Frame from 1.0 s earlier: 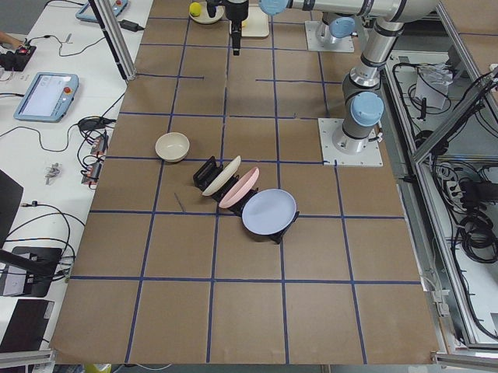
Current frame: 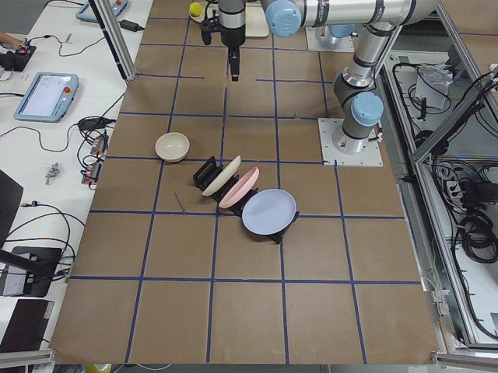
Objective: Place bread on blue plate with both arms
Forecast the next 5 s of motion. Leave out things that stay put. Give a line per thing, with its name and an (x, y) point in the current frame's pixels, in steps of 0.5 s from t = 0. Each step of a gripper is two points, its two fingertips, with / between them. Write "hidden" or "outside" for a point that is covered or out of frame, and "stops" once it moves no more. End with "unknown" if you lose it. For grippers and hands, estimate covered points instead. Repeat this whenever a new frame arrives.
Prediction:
blue plate: (269, 211) (269, 211) (269, 211) (269, 211) (269, 211) (269, 211) (269, 211) (269, 211) (269, 211) (268, 204) (264, 167)
yellow bread: hidden hidden (240, 18) (240, 18) (240, 18) (240, 18) (240, 18) (239, 15) (238, 11) (240, 2) hidden
left gripper: outside outside outside outside (241, 15)/(240, 9) (244, 18)/(237, 13) (246, 21)/(233, 18) (243, 17)/(235, 14) (241, 13)/(236, 9) (242, 4)/(238, 1) outside
right gripper: (235, 81)/(235, 76) (250, 132)/(250, 126) (264, 182)/(264, 176) (261, 217)/(263, 210) (255, 249)/(258, 241) (253, 244)/(257, 237) (252, 237)/(256, 230) (252, 234)/(255, 230) (252, 232)/(254, 229) (250, 225)/(253, 222) (246, 183)/(248, 179)

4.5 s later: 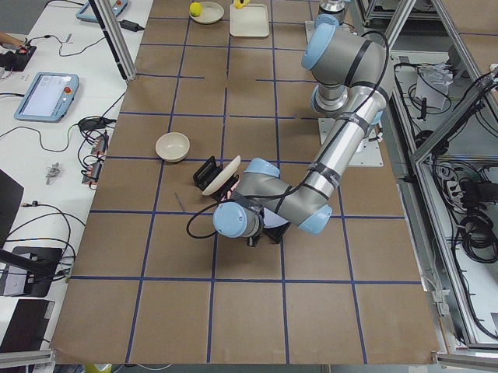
blue plate: (268, 206) (264, 168) (260, 130) (255, 100) (247, 87) (239, 75) (236, 71) (235, 74) stops
yellow bread: (240, 2) hidden hidden hidden hidden hidden hidden hidden (225, 48) (223, 64) (222, 72)
left gripper: (242, 4)/(238, 1) outside outside outside outside outside outside outside (228, 50)/(223, 44) (226, 64)/(222, 58) (221, 51)/(217, 45)
right gripper: (251, 227)/(253, 224) (246, 184)/(248, 181) (242, 142)/(243, 138) (238, 108)/(238, 104) (233, 95)/(233, 91) (229, 82)/(229, 79) (225, 80)/(225, 76) (222, 84)/(222, 79) (223, 83)/(224, 78) (232, 73)/(232, 68) (237, 66)/(237, 62)

